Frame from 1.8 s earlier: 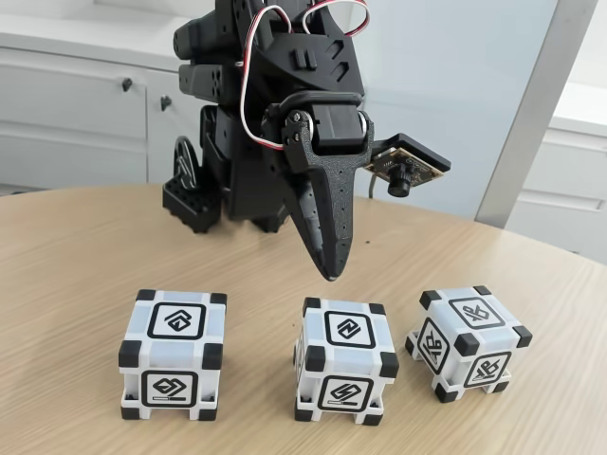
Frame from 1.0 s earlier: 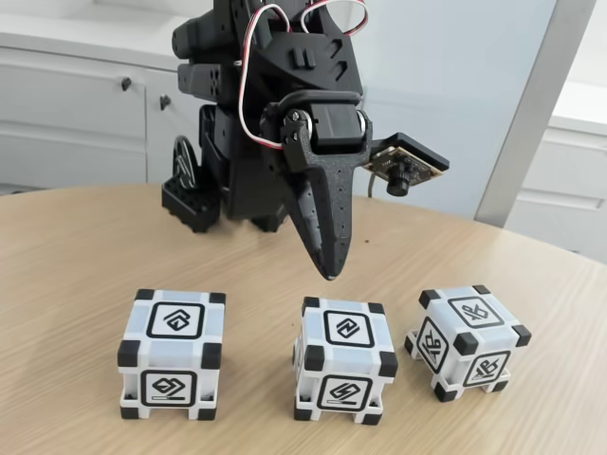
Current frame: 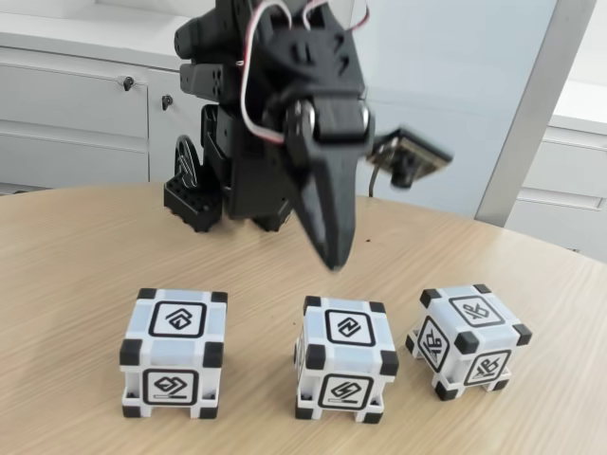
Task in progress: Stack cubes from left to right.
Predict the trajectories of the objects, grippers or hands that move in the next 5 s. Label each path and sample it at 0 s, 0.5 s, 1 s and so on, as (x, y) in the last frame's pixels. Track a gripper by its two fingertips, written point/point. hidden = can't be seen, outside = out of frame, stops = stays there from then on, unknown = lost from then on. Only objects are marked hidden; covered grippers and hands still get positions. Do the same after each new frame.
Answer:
white cube with crossed-loop symbol: (468, 341) (468, 341) (468, 341) (468, 341) (468, 341) (468, 341) (468, 341) (468, 341) (468, 341) (458, 329) (491, 277)
black robot gripper: (335, 268)/(329, 263) (371, 254)/(362, 247) (406, 241)/(396, 232) (450, 226)/(437, 216) (494, 237)/(472, 215) (502, 342)/(445, 268) (529, 365)/(454, 284) (532, 356)/(459, 278) (515, 365)/(451, 284) (480, 373)/(435, 298) (526, 311)/(467, 256)

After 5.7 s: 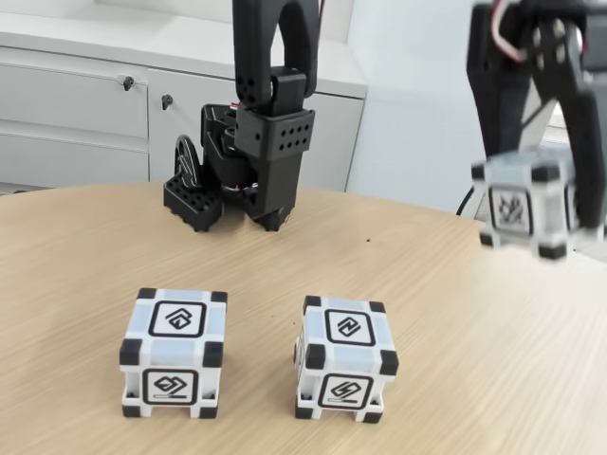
white cube with crossed-loop symbol: (537, 204) (414, 199) (292, 193) (124, 179) (151, 246) (148, 264) (164, 276) (169, 278) (174, 280) (177, 285) (176, 293)
black robot gripper: (590, 226)/(510, 197) (447, 228)/(397, 198) (303, 230)/(284, 199) (120, 221)/(155, 193) (150, 288)/(170, 243) (146, 308)/(167, 257) (164, 320)/(175, 265) (168, 320)/(178, 265) (171, 320)/(180, 265) (174, 318)/(182, 260) (184, 285)/(195, 226)

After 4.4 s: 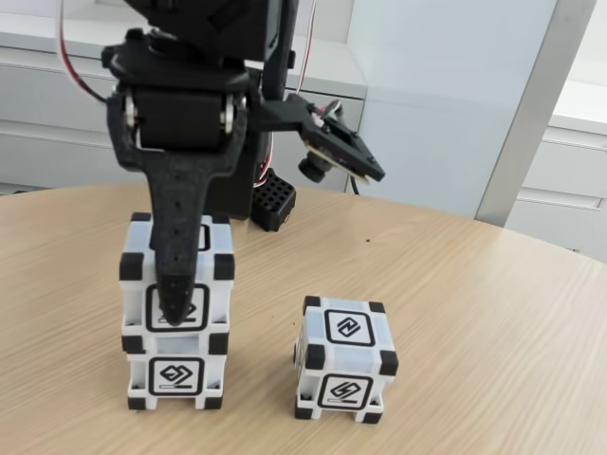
white cube with S-shaped symbol: (345, 358) (345, 358) (345, 358) (345, 358) (345, 358) (345, 358) (345, 358) (344, 357) (341, 350) (340, 339) (369, 292)
black robot gripper: (174, 322)/(181, 265) (176, 308)/(185, 245) (214, 204)/(230, 163) (343, 104)/(285, 124) (406, 198)/(334, 180) (429, 291)/(363, 230) (406, 355)/(352, 267) (380, 400)/(342, 303) (359, 397)/(335, 328) (355, 379)/(337, 325) (387, 314)/(358, 275)

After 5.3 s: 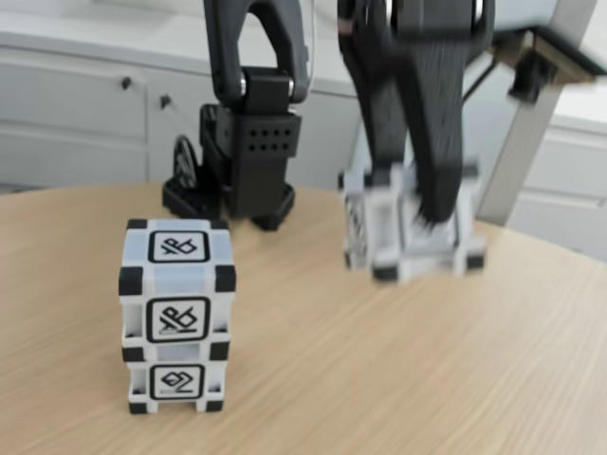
white cube with S-shaped symbol: (411, 222) (385, 104) (255, 52) (150, 100) (177, 107) (204, 115) (226, 121) (202, 144) (183, 165) (180, 169) (177, 159)
black robot gripper: (435, 221)/(390, 202) (409, 85)/(363, 90) (260, 19)/(254, 37) (148, 93)/(172, 93) (179, 105)/(192, 101) (209, 117)/(212, 109) (234, 127)/(229, 116) (208, 152)/(209, 138) (188, 173)/(194, 157) (185, 176)/(192, 160) (182, 165)/(190, 151)

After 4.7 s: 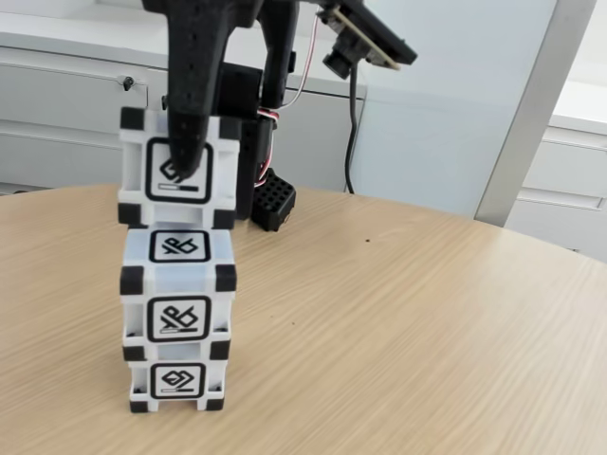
white cube with S-shaped symbol: (179, 169) (175, 152) (171, 143) (170, 151) (172, 171) (172, 175) (171, 191) (171, 197) stops
black robot gripper: (184, 176)/(192, 160) (180, 158)/(189, 145) (176, 149)/(186, 137) (175, 158)/(186, 144) (178, 180)/(188, 162) (179, 180)/(189, 163) (180, 175)/(188, 162) (184, 137)/(193, 139) (227, 95)/(230, 99) (279, 82)/(275, 79) (320, 80)/(313, 76)

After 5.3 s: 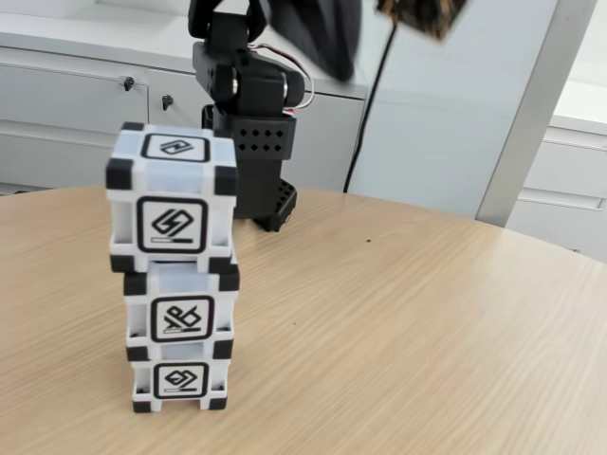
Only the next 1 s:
black robot gripper: (344, 79)/(336, 74) (323, 227)/(318, 220) (304, 283)/(301, 276)

